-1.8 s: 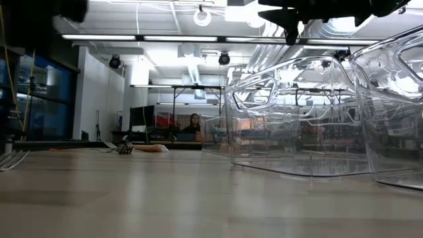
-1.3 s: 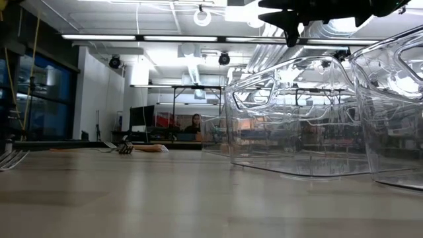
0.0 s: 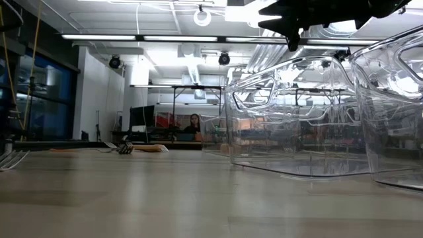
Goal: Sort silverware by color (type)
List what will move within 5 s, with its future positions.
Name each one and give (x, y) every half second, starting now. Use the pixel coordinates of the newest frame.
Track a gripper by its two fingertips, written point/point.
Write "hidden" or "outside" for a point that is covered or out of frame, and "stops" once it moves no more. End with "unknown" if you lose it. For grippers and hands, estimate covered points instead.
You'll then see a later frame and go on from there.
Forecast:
wooden-handled fork: hidden hidden hidden hidden (78, 24) (177, 9) (196, 10) (208, 13) (216, 19) (218, 20) (230, 23)
robot's left gripper: outside outside outside outside (119, 30)/(119, 30) outside outside outside (216, 2)/(216, 2) (216, 2)/(216, 2) (214, 6)/(214, 0)
robot's right gripper: (259, 15)/(258, 24) (259, 15)/(258, 24) (259, 15)/(258, 24) (259, 16)/(258, 25) (258, 18)/(258, 27) (258, 14)/(258, 24) (258, 8)/(257, 17) (251, 14)/(251, 23) (214, 13)/(215, 22) (210, 17)/(211, 21) (215, 19)/(215, 20)

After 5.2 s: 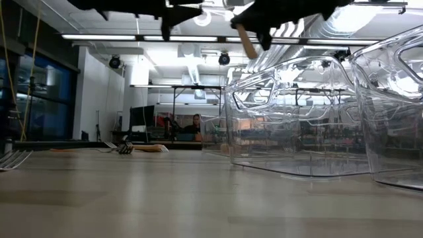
wooden-handled fork: (239, 24) (277, 25) (266, 30) (252, 59) (242, 119) (241, 128) (245, 149) stops
robot's left gripper: (200, 12)/(200, 2) (174, 3)/outside (173, 1)/(173, 0) (173, 3)/(173, 3) (173, 7)/(173, 7) (173, 8)/(173, 8) stops
robot's right gripper: (232, 24)/(232, 25) (269, 23)/(269, 24) (266, 22)/(266, 23) (236, 59)/(236, 59) (238, 119)/(239, 120) (238, 123)/(241, 125) (237, 111)/(239, 113) (255, 54)/(256, 57) outside/(266, 3) outside/(266, 3) (267, 3)/(267, 3)

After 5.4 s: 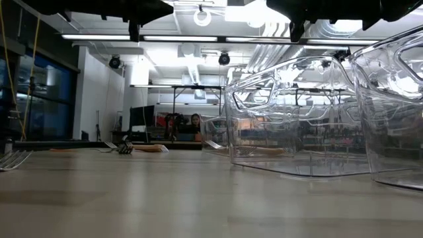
robot's left gripper: (173, 10)/(173, 10) (173, 10)/(173, 10) (173, 11)/(173, 11) (173, 12)/(173, 11) (172, 16)/(174, 7) (171, 19)/(174, 8) (150, 68)/(157, 63) (100, 125)/(105, 126) (94, 145)/(95, 146) (92, 152)/(92, 153) (91, 152)/(91, 152)

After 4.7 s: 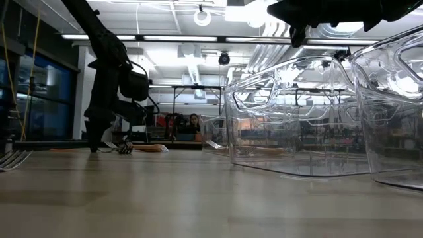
slim metal fork: (85, 150) (81, 150) (115, 108) (149, 66) (176, 32) (191, 27) (220, 19) (229, 18) (229, 18) (247, 26) (282, 34)
robot's left gripper: (91, 153)/(91, 153) (92, 149)/(92, 149) (124, 102)/(124, 102) (172, 32)/(172, 32) (177, 26)/(177, 26) (194, 23)/(194, 23) (222, 7)/(222, 7) (228, 7)/(228, 7) (228, 9)/(228, 8) (212, 21)/(213, 10) (181, 9)/outside
robot's right gripper: (267, 11)/(267, 11) (267, 11)/(267, 11) (267, 10)/(267, 10) (267, 10)/(267, 10) (267, 12)/(267, 12) (254, 24)/(254, 24) (230, 7)/(229, 21) (222, 14)/(222, 26) (223, 21)/(222, 21) (235, 24)/(235, 24) (280, 42)/(280, 42)

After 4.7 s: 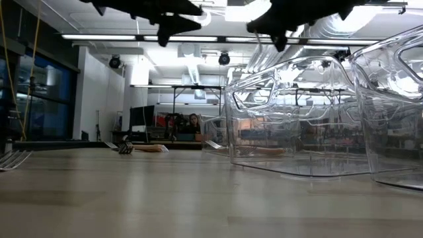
slim metal fork: (254, 30) (295, 36) (299, 41) (305, 80) (314, 129) (319, 148) (320, 152) stops
robot's left gripper: (199, 26)/(200, 14) (174, 9)/outside (171, 3)/(171, 3) (171, 3)/(171, 3) (172, 6)/(172, 6) (172, 9)/(172, 9) (171, 11)/(171, 11) (171, 11)/(171, 11) (171, 11)/(171, 11) (172, 9)/(172, 9) (172, 7)/(172, 7)
robot's right gripper: (248, 29)/(248, 29) (290, 38)/(290, 38) (295, 28)/(295, 28) (305, 88)/(305, 88) (317, 133)/(317, 133) (317, 150)/(318, 150) (317, 150)/(319, 150) (313, 127)/(318, 128) (280, 57)/(283, 68) (257, 2)/(254, 18) (257, 0)/(254, 16)

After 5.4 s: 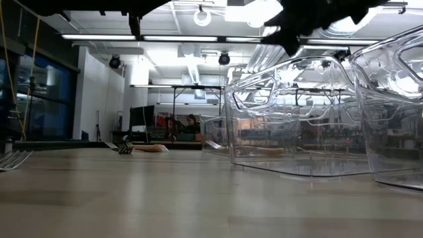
silver fork: (122, 148) (122, 148) (122, 148) (122, 148) (122, 148) (122, 148) (122, 148) (122, 148) (122, 148) (113, 139) (104, 130)
robot's left gripper: outside outside outside outside outside (165, 39)/(166, 36) (136, 97)/(148, 92) (115, 135)/(131, 133) (111, 150)/(128, 148) (115, 151)/(116, 151) (103, 141)/(103, 141)
robot's right gripper: (265, 26)/(261, 41) (264, 10)/(260, 27) (263, 12)/(261, 20) (262, 15)/(262, 15) (262, 15)/(262, 15) (262, 15)/(262, 15) (262, 15)/(262, 15) (262, 17)/(262, 17) (262, 19)/(262, 19) stops

